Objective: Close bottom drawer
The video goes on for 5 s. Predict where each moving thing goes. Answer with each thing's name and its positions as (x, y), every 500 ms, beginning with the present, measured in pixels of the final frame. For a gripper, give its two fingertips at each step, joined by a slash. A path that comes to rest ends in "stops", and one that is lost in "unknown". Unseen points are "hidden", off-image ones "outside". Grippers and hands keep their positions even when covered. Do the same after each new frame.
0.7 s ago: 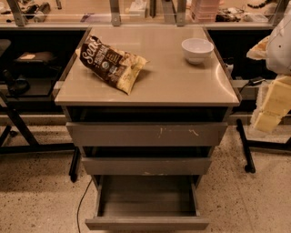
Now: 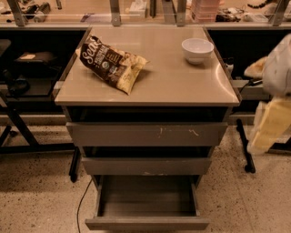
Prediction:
robot gripper with yellow fingers: (245, 73)/(252, 151) (236, 122)/(242, 185) (226, 162)/(229, 195) (218, 187)/(218, 195) (214, 191)/(215, 197) (211, 194)/(211, 198) (207, 200)/(207, 203) (203, 205)/(203, 207) (200, 207)/(200, 210) (189, 213)/(190, 216) (181, 221)/(182, 223)

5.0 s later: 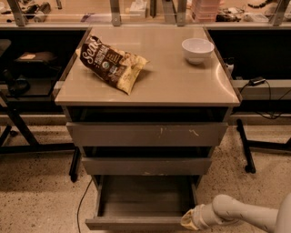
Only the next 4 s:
gray wooden drawer: (147, 203) (147, 203) (147, 203) (147, 203) (147, 203) (147, 193) (147, 184) (147, 176) (147, 176)
robot gripper with yellow fingers: (181, 221)/(182, 223) (179, 225)/(180, 228) (177, 229)/(178, 231) (177, 229)/(178, 231) (177, 228)/(178, 231) (178, 214)/(178, 231) (178, 199)/(179, 231) (175, 192)/(174, 225) (177, 188)/(177, 227)

